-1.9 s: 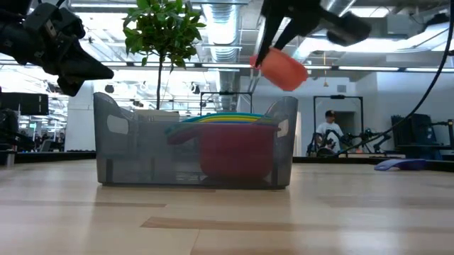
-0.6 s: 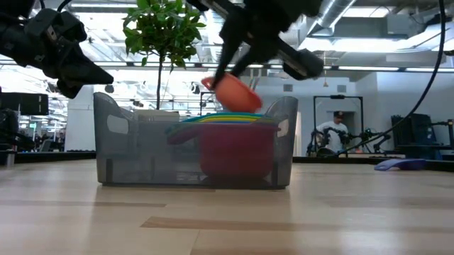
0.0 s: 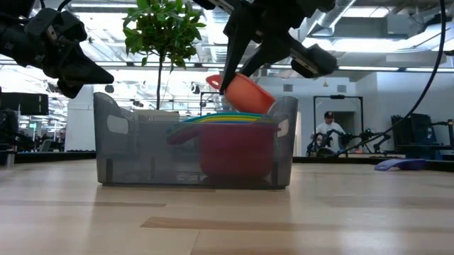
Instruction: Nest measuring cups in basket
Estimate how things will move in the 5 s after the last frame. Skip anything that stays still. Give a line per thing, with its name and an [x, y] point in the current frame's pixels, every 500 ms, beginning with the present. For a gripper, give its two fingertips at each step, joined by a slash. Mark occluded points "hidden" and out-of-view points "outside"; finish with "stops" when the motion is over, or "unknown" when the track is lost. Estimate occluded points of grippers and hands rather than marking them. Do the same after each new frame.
orange measuring cup: [247, 94] [242, 91] [233, 86] [233, 99] [232, 111] [231, 121] stops
robot's right gripper: [226, 93]/[222, 90] [222, 88]/[215, 83] [212, 81]/[205, 76] [214, 86]/[207, 81] [221, 90]/[204, 77] [210, 79]/[198, 63] [235, 93]/[238, 93] [231, 97]/[235, 99] [226, 124]/[229, 124] [203, 118]/[206, 119] [183, 94]/[186, 97]

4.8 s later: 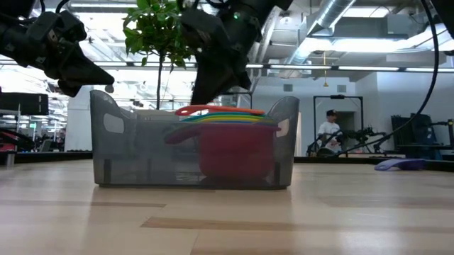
robot's right gripper: [191, 107]/[194, 109] [187, 97]/[191, 99] [194, 108]/[197, 108] [198, 111]/[201, 112] [193, 125]/[197, 126] [180, 108]/[183, 110] [166, 80]/[169, 83] [310, 120]/[311, 118] [396, 133]/[401, 131] [408, 135]/[410, 134] [415, 153]/[416, 153]

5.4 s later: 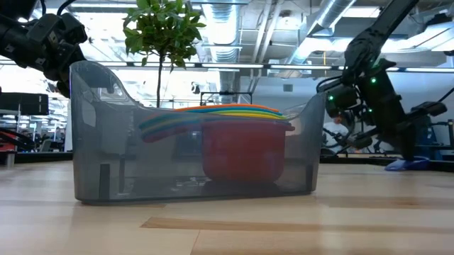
purple measuring cup: [410, 164] [339, 163] [314, 162] [314, 162] [303, 162] hidden hidden [167, 163] stops
robot's left gripper: [112, 85]/[112, 85] [112, 84]/[112, 84] [113, 82]/[113, 82] [113, 82]/[113, 82] [113, 82]/[113, 82] [113, 82]/[113, 82] [113, 82]/[113, 82] [113, 83]/[113, 83] [118, 82]/[118, 82] [150, 101]/[153, 98] [169, 151]/[181, 147]
robot's right gripper: [410, 166]/[410, 166] [339, 159]/[340, 159] [277, 140]/[278, 141] [318, 150]/[318, 150] [314, 161]/[315, 161] [262, 166]/[262, 166] [195, 163]/[195, 163] [143, 123]/[144, 123] [237, 69]/[237, 69] [317, 62]/[317, 62] [356, 111]/[358, 110]

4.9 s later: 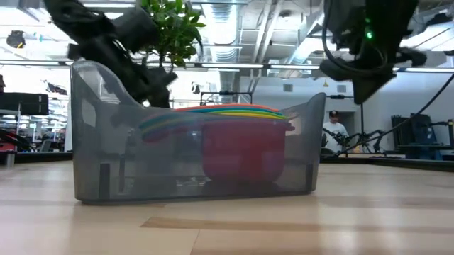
purple measuring cup: [167, 163] [167, 163] [167, 163] [167, 163] [167, 163] [170, 156] [184, 126] [201, 93] [214, 70] [224, 56] [229, 80]
translucent gray basket: [194, 147] [194, 147] [194, 147] [194, 147] [194, 147] [194, 147] [194, 147] [195, 147] [200, 147] stops
robot's left gripper: [166, 136]/[177, 130] [187, 132]/[197, 132] [159, 132]/[172, 134] [158, 157]/[172, 161] [167, 167]/[177, 171] [173, 169]/[174, 169] [207, 123]/[207, 123] [216, 94]/[216, 94] [234, 75]/[234, 75] [246, 43]/[246, 43] [253, 76]/[253, 76]
robot's right gripper: [355, 104]/[357, 103] [358, 112]/[360, 111] [359, 111]/[360, 111] [361, 111]/[362, 111] [361, 112]/[362, 112] [360, 112]/[362, 112] [361, 112]/[363, 111] [381, 98]/[383, 97] [371, 125]/[373, 125] [347, 133]/[348, 132] [348, 133]/[349, 133]

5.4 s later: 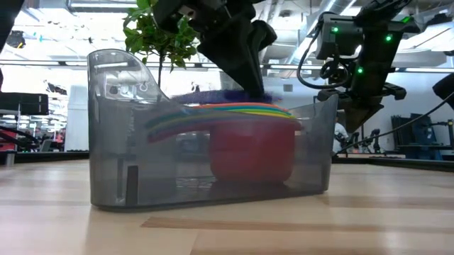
orange measuring cup: [240, 123] [240, 123] [240, 123] [237, 123] [227, 123] [220, 123] stops
purple measuring cup: [233, 100] [236, 110] [236, 110] [233, 111] [223, 111] [215, 112] stops
translucent gray basket: [204, 147] [204, 147] [204, 147] [198, 147] [184, 148] [175, 148] stops
large red measuring cup: [244, 149] [244, 149] [244, 149] [241, 149] [231, 149] [223, 149] stops
yellow measuring cup: [240, 131] [240, 131] [240, 131] [238, 131] [228, 132] [220, 132] stops
teal measuring cup: [240, 125] [240, 125] [240, 125] [237, 126] [227, 126] [219, 127] stops
robot's left gripper: [259, 92]/[257, 92] [271, 47]/[268, 40] outside [193, 157]/[193, 157] [140, 164]/[140, 164] [120, 157]/[120, 157] [111, 21]/[111, 21] outside outside outside outside
robot's right gripper: [347, 133]/[349, 132] [345, 133]/[346, 132] [331, 133]/[332, 133] [304, 125]/[305, 125] [307, 124]/[307, 124] [306, 124]/[307, 124] [311, 126]/[312, 127] [356, 41]/[354, 45] outside outside outside

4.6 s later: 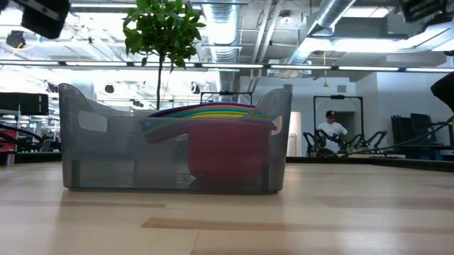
robot's left gripper: outside outside outside [81, 13]/[81, 13] [98, 20]/[98, 20] [86, 9]/[86, 9] [103, 19]/[103, 19] [105, 41]/[105, 41] [100, 37]/[100, 37] [101, 45]/[101, 45] [101, 45]/[101, 45]
robot's right gripper: outside outside outside outside outside outside [414, 20]/[409, 23] [415, 18]/[410, 21] [415, 27]/[410, 31] stops

